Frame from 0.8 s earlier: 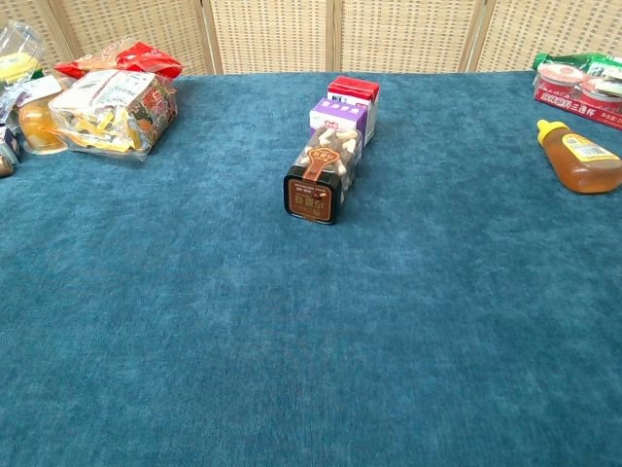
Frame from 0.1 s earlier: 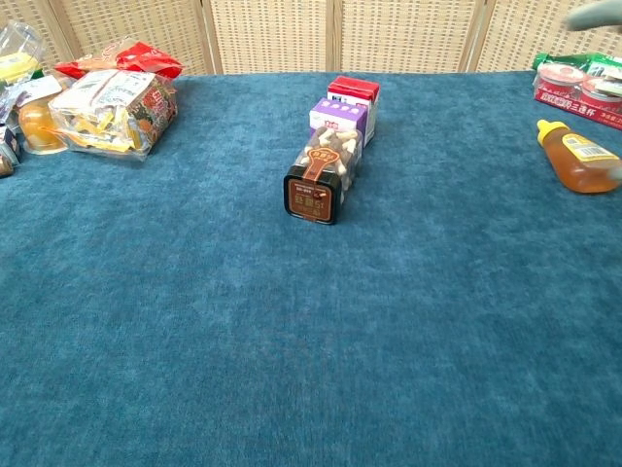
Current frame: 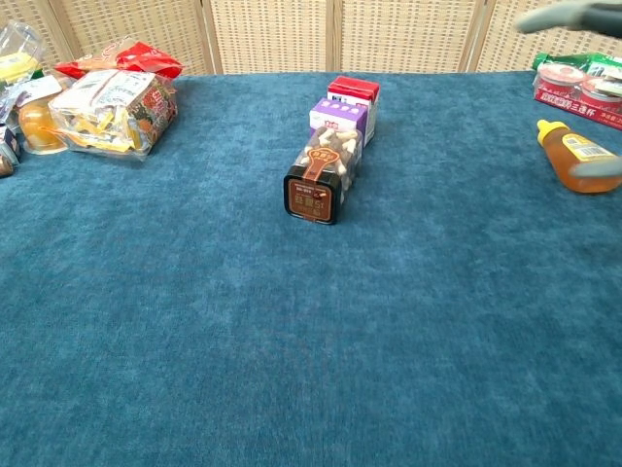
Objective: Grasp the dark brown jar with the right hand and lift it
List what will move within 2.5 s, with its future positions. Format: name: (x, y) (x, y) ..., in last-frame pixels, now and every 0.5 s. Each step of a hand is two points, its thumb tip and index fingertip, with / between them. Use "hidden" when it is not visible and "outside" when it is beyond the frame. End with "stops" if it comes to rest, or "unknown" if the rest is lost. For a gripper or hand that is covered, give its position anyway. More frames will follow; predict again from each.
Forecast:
dark brown jar: (324, 174) (324, 174) (324, 174) (324, 174) (333, 174) (370, 159)
five-fingered robot hand: (571, 171)/(517, 26) (442, 189)/(353, 79) (400, 194)/(307, 115) (388, 202)/(292, 140) (379, 213)/(296, 168) (397, 207)/(333, 171)

